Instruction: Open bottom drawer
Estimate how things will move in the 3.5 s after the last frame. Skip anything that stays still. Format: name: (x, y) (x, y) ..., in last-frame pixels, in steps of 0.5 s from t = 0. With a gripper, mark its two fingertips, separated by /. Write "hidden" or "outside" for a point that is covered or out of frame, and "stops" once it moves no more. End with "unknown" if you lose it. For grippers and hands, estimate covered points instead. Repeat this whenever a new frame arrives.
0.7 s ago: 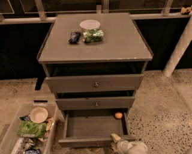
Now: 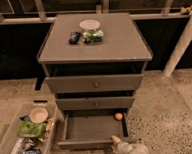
robot gripper: (112, 137)/(112, 146) (112, 138)/(112, 147) (112, 139)/(112, 148) (112, 140)/(112, 149) (112, 140)/(112, 149) (112, 140)/(113, 150) (112, 138)/(113, 152) (112, 137)/(113, 153)

